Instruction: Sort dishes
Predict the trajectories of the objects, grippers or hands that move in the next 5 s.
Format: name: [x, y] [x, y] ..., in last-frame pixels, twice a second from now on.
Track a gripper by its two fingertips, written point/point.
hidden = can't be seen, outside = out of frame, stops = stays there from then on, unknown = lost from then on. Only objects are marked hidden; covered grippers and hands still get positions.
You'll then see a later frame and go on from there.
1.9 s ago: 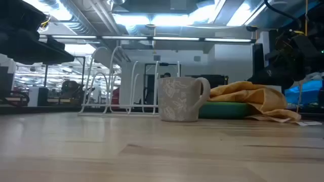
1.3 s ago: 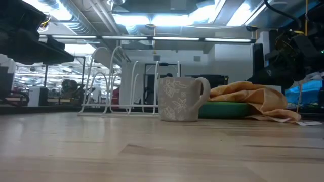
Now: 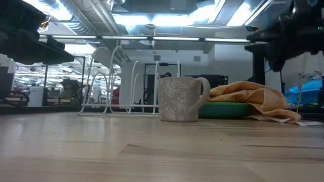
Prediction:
yellow checked towel: [255, 100] [255, 100] [255, 100] [255, 101] [251, 98] [240, 88] [260, 72] [271, 79] [271, 93] [271, 100] [271, 100]
robot's right gripper: [246, 40]/[244, 49] [239, 42]/[240, 48] [227, 56]/[229, 59] [223, 90]/[222, 87] [212, 91]/[212, 88] [209, 58]/[209, 58] outside [237, 40]/[237, 40] [239, 69]/[235, 69] [251, 45]/[246, 49] [220, 62]/[218, 60]

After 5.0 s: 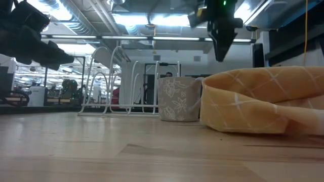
small wooden plate: hidden hidden hidden hidden hidden hidden [215, 43] [197, 37] [173, 29] [159, 39] [167, 61]
robot's right gripper: [220, 62]/[218, 60] [234, 90]/[231, 89] [236, 105]/[231, 103] [234, 108]/[231, 106] [234, 107]/[233, 107] [236, 94]/[236, 94] [220, 53]/[220, 53] outside outside [154, 18]/[154, 19] [162, 45]/[162, 46]

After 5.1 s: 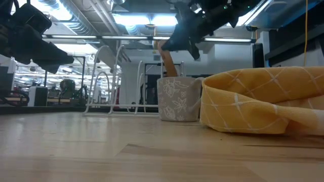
small wooden plate: [169, 66] [172, 73] [172, 75] [175, 85] stops
robot's right gripper: [163, 49]/[163, 50] [167, 57]/[168, 58] [171, 63]/[172, 64] [172, 63]/[175, 67] [169, 59]/[173, 63] [189, 45]/[192, 48] [220, 69]/[222, 68] [230, 87]/[234, 86] [226, 90]/[231, 90] [223, 101]/[227, 100] [225, 102]/[229, 101]

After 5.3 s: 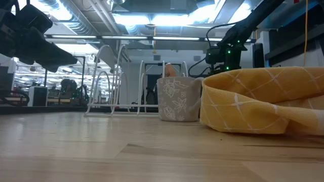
small wooden plate: [175, 87] [173, 87] [172, 87] [170, 87] [168, 87] [166, 87] [161, 87] stops
white plate: hidden hidden hidden hidden hidden hidden hidden [219, 96] [220, 92] [221, 87] [220, 84]
white wire dish rack: [136, 85] [134, 85] [132, 85] [130, 85] [128, 85] [126, 84] [121, 85] stops
beige floral mug: [181, 99] [181, 99] [181, 99] [181, 99] [179, 99] [178, 99] [168, 99] stops
robot's left gripper: [76, 62]/[72, 59] [76, 62]/[72, 59] [76, 62]/[72, 59] [76, 62]/[72, 59] [76, 62]/[72, 59] [76, 62]/[72, 59] [76, 62]/[72, 59] [76, 62]/[72, 59] [76, 62]/[72, 59] [78, 60]/[74, 57] outside
robot's right gripper: [225, 103]/[228, 102] [227, 108]/[229, 108] [225, 112]/[228, 112] [222, 110]/[225, 112] [222, 108]/[225, 111] [226, 108]/[227, 109] [224, 106]/[224, 106] [223, 92]/[223, 92] [221, 82]/[221, 83] [218, 74]/[218, 74] [215, 67]/[215, 67]

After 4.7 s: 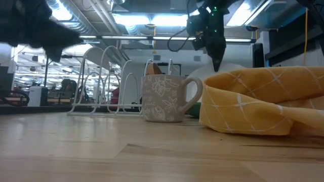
white plate: [221, 85] [220, 83] [220, 82] [220, 80] [220, 78] [220, 76] [218, 75] [217, 74] [218, 73] [220, 70] [222, 71]
robot's left gripper: [83, 39]/[81, 33] outside outside [173, 28]/[177, 27] [183, 48]/[187, 48] [185, 49]/[191, 46] [185, 49]/[190, 47] [186, 45]/[191, 42] [196, 48]/[202, 47] [197, 52]/[201, 51] [198, 52]/[198, 52]
robot's right gripper: [216, 71]/[216, 71] [214, 66]/[214, 66] [213, 64]/[213, 64] [213, 61]/[213, 61] [211, 57]/[211, 56] [210, 54]/[209, 53] [209, 51]/[208, 51] [208, 49]/[208, 49] [208, 47]/[207, 47] [209, 44]/[209, 44] [209, 45]/[208, 44]

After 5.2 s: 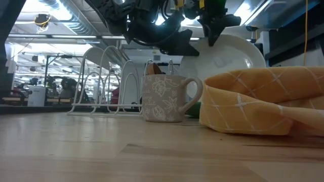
white plate: [223, 71] [222, 69] [218, 64] [213, 57] [208, 49] [194, 33] [163, 29] [158, 37] [153, 48] [153, 57] [154, 65]
robot's left gripper: [198, 53]/[198, 53] [198, 51]/[198, 51] [195, 48]/[195, 48] [190, 43]/[190, 43] [186, 33]/[186, 33] [178, 11]/[178, 11] [155, 4]/[155, 4] [154, 10]/[154, 10] [147, 20]/[147, 20] [145, 28]/[145, 28] [144, 42]/[144, 42]
robot's right gripper: [211, 46]/[208, 44] [211, 47]/[207, 44] [209, 41]/[204, 36] [208, 35]/[204, 29] [210, 16]/[207, 9] outside [222, 3]/[221, 0] [229, 16]/[226, 14] [236, 32]/[232, 29] [232, 32]/[229, 29] [227, 31]/[225, 28]

